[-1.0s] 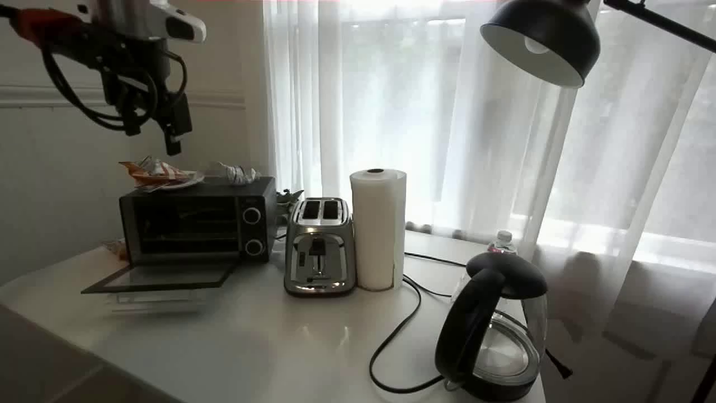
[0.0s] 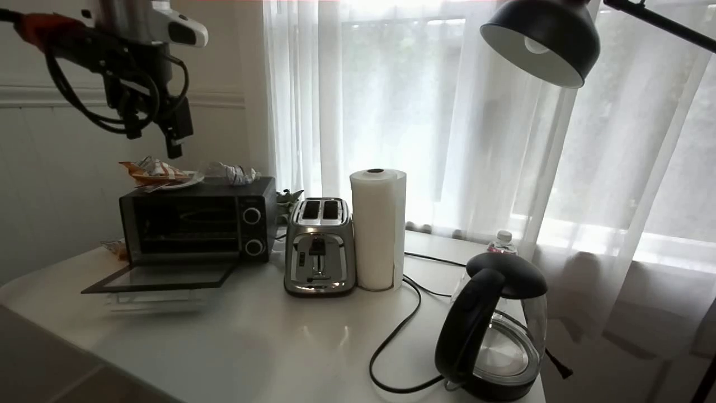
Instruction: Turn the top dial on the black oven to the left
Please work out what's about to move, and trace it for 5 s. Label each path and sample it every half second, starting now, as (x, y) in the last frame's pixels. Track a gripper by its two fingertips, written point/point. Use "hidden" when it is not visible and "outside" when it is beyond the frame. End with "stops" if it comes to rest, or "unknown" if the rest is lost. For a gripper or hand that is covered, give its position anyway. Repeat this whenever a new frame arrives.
gripper: (175, 157)/(139, 139) (175, 179)/(140, 165) (206, 191)/(183, 183) (236, 196)/(232, 195) (245, 206)/(245, 206) (246, 207)/(246, 207) (259, 211)/(259, 211) (267, 217)/(267, 217) stops

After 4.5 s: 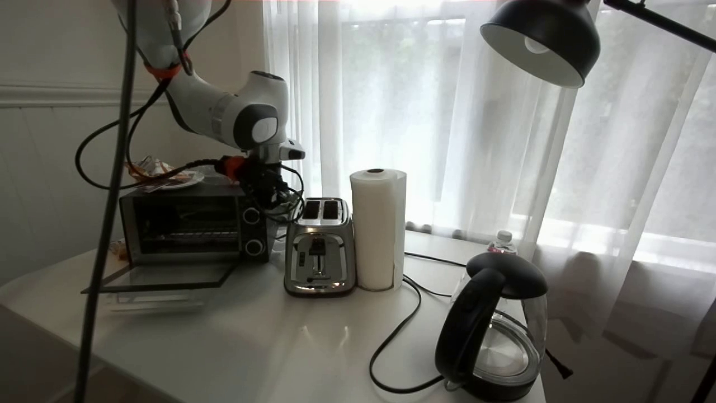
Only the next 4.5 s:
gripper: (264, 218)/(264, 218) (264, 217)/(263, 217) (263, 214)/(262, 213) (258, 210)/(258, 210) (247, 209)/(246, 209) (243, 212)/(242, 212) (239, 218)/(239, 218) (241, 208)/(241, 208) (242, 188)/(232, 184) (235, 156)/(201, 145)

